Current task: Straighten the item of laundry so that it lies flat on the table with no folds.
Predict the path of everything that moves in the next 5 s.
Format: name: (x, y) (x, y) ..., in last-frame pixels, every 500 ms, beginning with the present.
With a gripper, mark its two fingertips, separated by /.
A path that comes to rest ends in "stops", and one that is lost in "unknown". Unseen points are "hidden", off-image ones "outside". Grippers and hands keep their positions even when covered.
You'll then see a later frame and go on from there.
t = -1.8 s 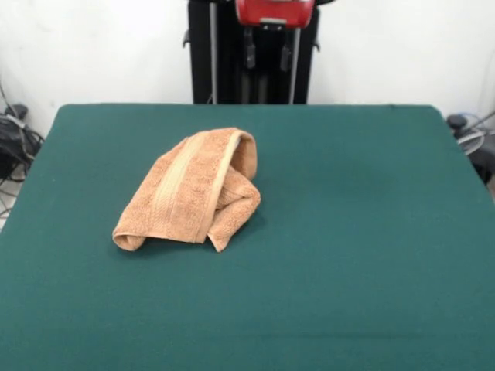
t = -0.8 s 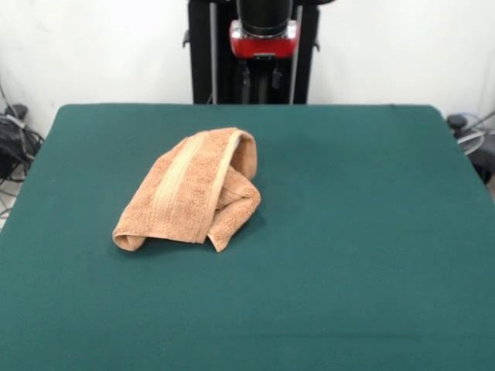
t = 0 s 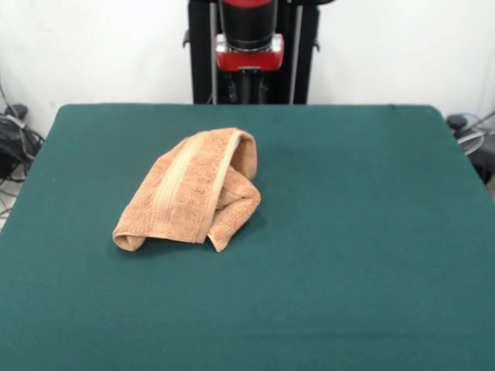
gripper: (262, 99)/(238, 100) (254, 110)/(230, 111) (253, 124)/(228, 125) (255, 141)/(230, 143) (258, 150)/(233, 152) (259, 151)/(235, 153) (262, 125)/(236, 128) (269, 107)/(241, 110) (274, 117)/(246, 120) (275, 120)/(247, 124) (267, 121)/(237, 125)

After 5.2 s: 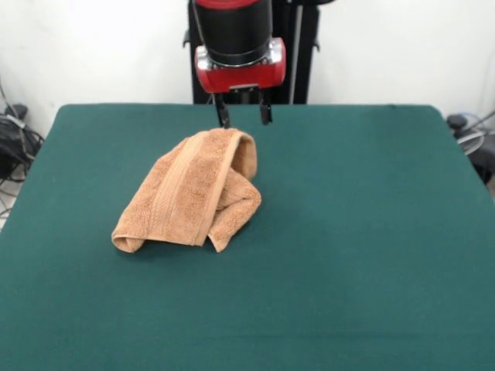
gripper: (264, 123)/(234, 126) (257, 134)/(228, 138) (266, 141)/(238, 145) (264, 141)/(237, 146) (251, 138)/(224, 142) (250, 147)/(222, 151) (251, 152)/(224, 156) (253, 153)/(226, 158) (263, 163)/(237, 168) (266, 164)/(241, 170) (267, 165)/(241, 171)

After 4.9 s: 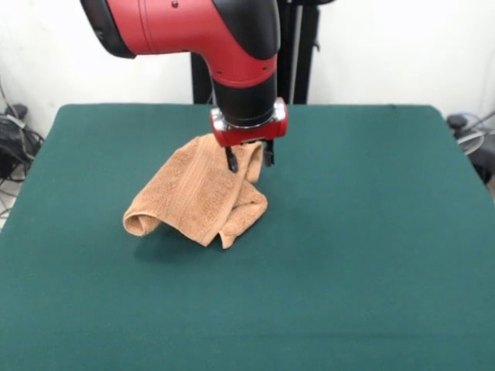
gripper: (266, 165)/(241, 170) (267, 170)/(242, 176) (267, 171)/(242, 176) (253, 175)/(253, 175) (254, 175)/(254, 175) (249, 170)/(248, 170) (261, 167)/(236, 172) (261, 157)/(235, 162) (249, 148)/(223, 153) (251, 152)/(225, 157) (264, 164)/(239, 170)

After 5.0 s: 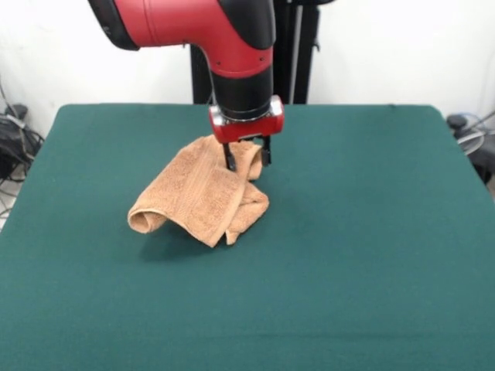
orange towel: (204, 192) (200, 190) (196, 187) (194, 185) (194, 184) (198, 176) (211, 142) (204, 86) (200, 54) (177, 33) (182, 30)
gripper: (264, 165)/(239, 170) (252, 163)/(228, 167) (243, 160)/(218, 164) (223, 160)/(223, 160) (219, 157)/(219, 157) (221, 124)/(221, 124) (215, 79)/(215, 79) (196, 10)/(196, 10) outside outside outside

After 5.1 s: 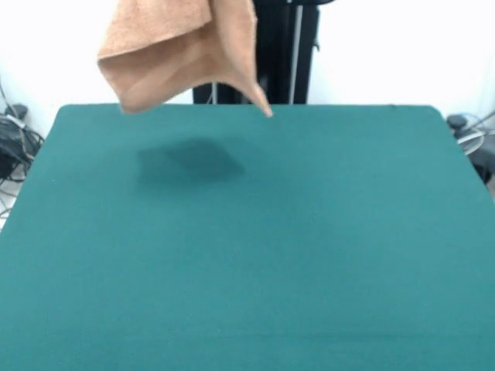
orange towel: (183, 29) (192, 41) (184, 76) (199, 96) (204, 102) (209, 103) (215, 107) (228, 110) (236, 122) (237, 166) (239, 168)
gripper: outside outside outside (197, 10)/(197, 10) (205, 15)/(205, 15) (216, 18)/(216, 18) (229, 24)/(229, 24) (255, 31)/(255, 31) (268, 33)/(268, 33) (293, 30)/(263, 37) (298, 31)/(267, 38)

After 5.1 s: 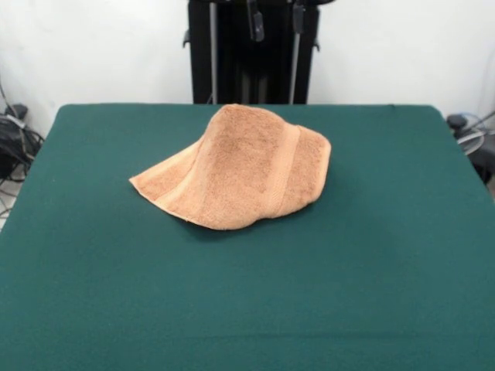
gripper: (298, 31)/(267, 38) (291, 46)/(261, 52) (273, 61)/(246, 67) (259, 76)/(233, 82) (241, 90)/(215, 97) (240, 95)/(215, 101) (238, 97)/(212, 104) (225, 106)/(198, 111) (209, 111)/(181, 116) (199, 116)/(170, 120) (188, 128)/(159, 133)

